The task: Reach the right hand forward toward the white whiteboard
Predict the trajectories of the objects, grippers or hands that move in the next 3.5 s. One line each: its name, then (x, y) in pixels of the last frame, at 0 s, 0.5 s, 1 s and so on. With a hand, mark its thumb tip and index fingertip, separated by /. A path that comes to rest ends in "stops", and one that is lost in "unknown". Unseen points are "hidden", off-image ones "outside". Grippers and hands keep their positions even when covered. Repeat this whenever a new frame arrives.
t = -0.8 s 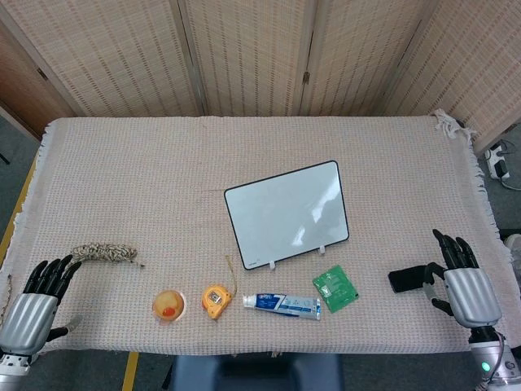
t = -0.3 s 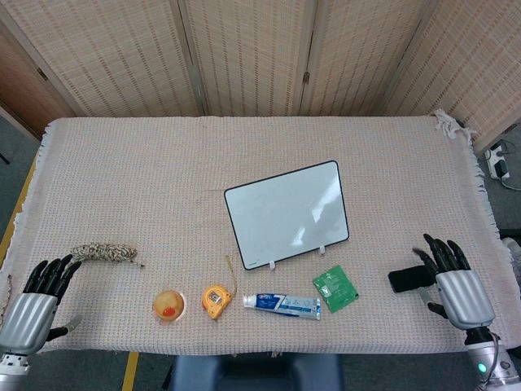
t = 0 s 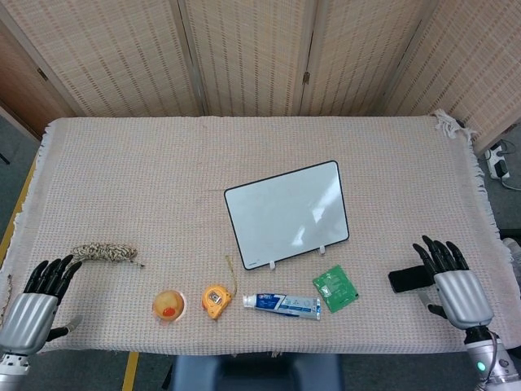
black eraser: (410, 279) (410, 279) (410, 279) (410, 279) (388, 259) (343, 231) (313, 213) (309, 210)
right robot hand: (420, 292)/(414, 244) (415, 288)/(400, 257) (413, 289)/(401, 265) (411, 288)/(405, 268) (390, 269)/(384, 250) (346, 241)/(340, 222) (317, 226)/(307, 196) (355, 251)/(346, 209)

